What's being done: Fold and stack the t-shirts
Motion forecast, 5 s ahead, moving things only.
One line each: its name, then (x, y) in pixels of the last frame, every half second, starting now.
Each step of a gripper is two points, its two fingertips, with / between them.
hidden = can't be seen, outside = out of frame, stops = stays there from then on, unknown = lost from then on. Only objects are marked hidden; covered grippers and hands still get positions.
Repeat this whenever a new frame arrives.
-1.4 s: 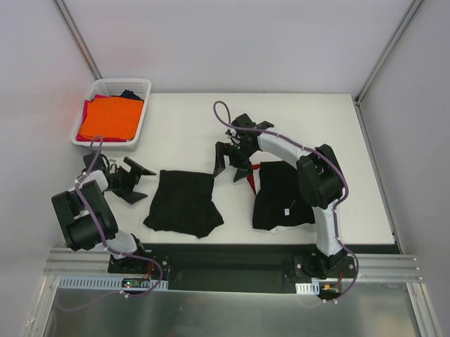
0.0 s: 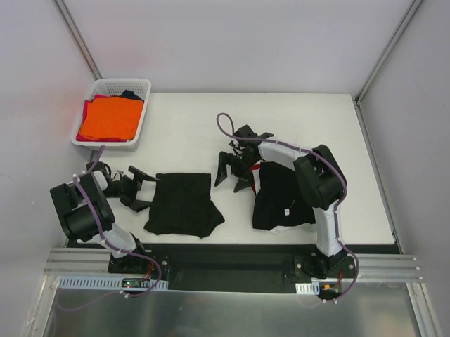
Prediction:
black t-shirt: (183, 205) (186, 202) (190, 199) (193, 196) (211, 181) (219, 172) (224, 167) (231, 166) (238, 163) (248, 164) (264, 174)
robot's left gripper: (153, 203)/(159, 181) (158, 200)/(163, 187) (164, 195)/(165, 194) (178, 181)/(178, 180) (192, 175)/(192, 174) (199, 154)/(200, 153) (205, 158)/(206, 158) (211, 158)/(212, 157) (216, 154)/(217, 154) (225, 152)/(226, 152) (234, 163)/(235, 163)
robot's right gripper: (216, 186)/(234, 191) (193, 185)/(210, 191) (203, 192)/(203, 192) (213, 184)/(213, 184) (228, 165)/(228, 165) (234, 161)/(235, 161) (246, 153)/(246, 153) (253, 153)/(253, 153) (259, 151)/(260, 151) (274, 150)/(275, 151) (296, 162)/(296, 163)

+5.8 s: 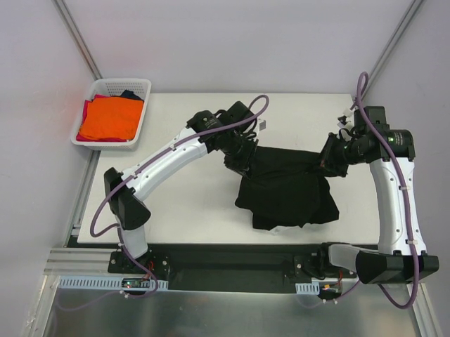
black t-shirt: (281, 185) (290, 188) (294, 191) (299, 197) (301, 202) (301, 205) (300, 206) (294, 200) (294, 197) stops
robot's left gripper: (248, 176)/(248, 177) (256, 183)/(257, 183) (261, 184)/(261, 184) (263, 191)/(264, 192) (266, 196)/(267, 196) (266, 200)/(266, 200) (264, 199)/(265, 199) (262, 183)/(263, 183) (262, 184)/(263, 185) (251, 179)/(267, 185) (239, 171)/(260, 179)
robot's right gripper: (309, 172)/(309, 172) (317, 173)/(318, 174) (323, 177)/(323, 177) (326, 185)/(327, 185) (331, 192)/(331, 192) (330, 198)/(330, 198) (326, 198)/(326, 199) (322, 187)/(323, 187) (317, 181)/(318, 181) (311, 173)/(319, 178) (312, 153)/(333, 167)

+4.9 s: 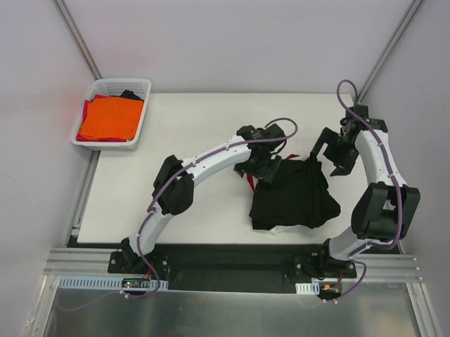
stack of folded black, white and red t-shirts: (292, 194) (292, 194) (292, 194) (292, 194) (292, 194) (292, 194) (292, 194) (290, 196) (290, 195) (292, 193) (299, 190)
robot's left gripper: (242, 174)/(263, 183) (229, 153)/(253, 160) (217, 161)/(240, 168) (208, 161)/(216, 162) (202, 163)/(210, 165) (194, 170)/(202, 171) (192, 171)/(201, 172) (189, 177)/(198, 178) (186, 180)/(195, 181) stops
robot's right gripper: (310, 160)/(331, 174) (311, 156)/(324, 165) (295, 164)/(295, 164) (278, 171)/(278, 171) (305, 182)/(305, 182) (302, 189)/(302, 189) (296, 185)/(296, 185) (288, 195)/(288, 195) (288, 195)/(288, 195) (290, 194)/(290, 194) (300, 190)/(300, 190)

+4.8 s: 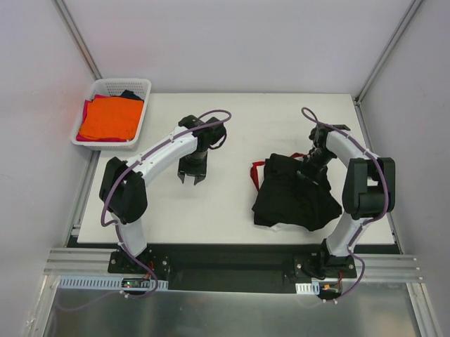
black t-shirt: (296, 192) (311, 187) (325, 175) (339, 165) (342, 163) (346, 161) (346, 161) (339, 164) (333, 166) stops
stack of folded black, white and red t-shirts: (294, 192) (309, 186) (323, 176) (336, 167) (340, 164) (343, 161) stops
robot's left gripper: (183, 181)/(193, 182) (184, 180)/(193, 182) (187, 177)/(197, 178) (189, 176)/(199, 178) (188, 181)/(198, 183) (187, 183)/(197, 185) (189, 179)/(200, 181) (194, 169)/(217, 172) (196, 169)/(219, 170) (195, 170)/(218, 171) (194, 175)/(216, 177)
robot's right gripper: (295, 192)/(295, 192) (312, 187)/(312, 187) (330, 176)/(330, 176) (344, 166)/(344, 166) (346, 164)/(346, 164) (351, 161)/(351, 161) (342, 148)/(357, 165) (308, 150)/(327, 163) (295, 161)/(316, 171) (325, 157)/(347, 169) (338, 155)/(361, 168)

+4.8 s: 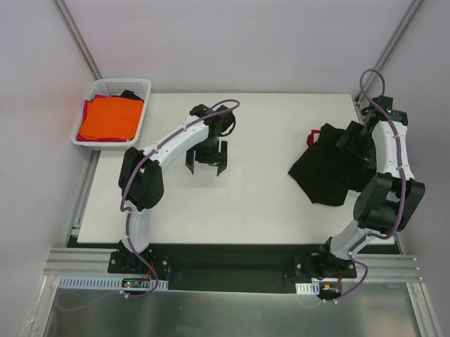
black t-shirt: (333, 166) (334, 163) (337, 159) (345, 153) (351, 153) stops
robot's left gripper: (193, 172)/(216, 174) (198, 179)/(220, 180) (198, 179)/(220, 180) (197, 177)/(220, 177) (196, 175)/(219, 175) (195, 177)/(218, 176) (197, 176)/(220, 175) (198, 176)/(219, 175) (203, 178)/(224, 176) (229, 164)/(251, 161) (227, 179)/(248, 177)
robot's right gripper: (340, 155)/(363, 168) (324, 164)/(345, 177) (340, 154)/(340, 154) (355, 153)/(356, 153) (377, 149)/(377, 150) (355, 156)/(375, 170) (358, 150)/(378, 166) (343, 140)/(345, 141) (303, 136)/(323, 142) (322, 155)/(341, 160) (377, 159)/(377, 159)

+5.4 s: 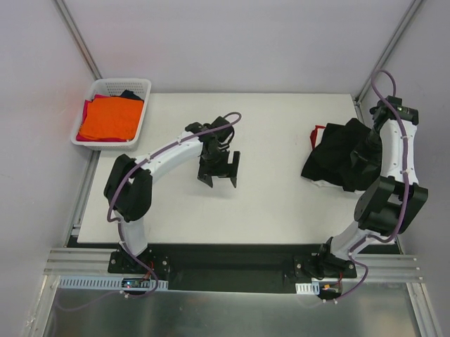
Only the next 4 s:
robot's left gripper: (214, 185)/(236, 186) (208, 189)/(230, 190) (201, 182)/(223, 181) (202, 181)/(223, 180) (204, 176)/(225, 175) (199, 176)/(221, 177) (203, 156)/(225, 155) (184, 155)/(206, 150) (181, 161)/(203, 155)
robot's right gripper: (355, 166)/(364, 171) (346, 180)/(359, 187) (350, 178)/(369, 190) (352, 171)/(365, 180) (369, 176)/(369, 176) (358, 184)/(376, 195) (361, 151)/(370, 160) (305, 136)/(317, 150) (269, 165)/(287, 173)

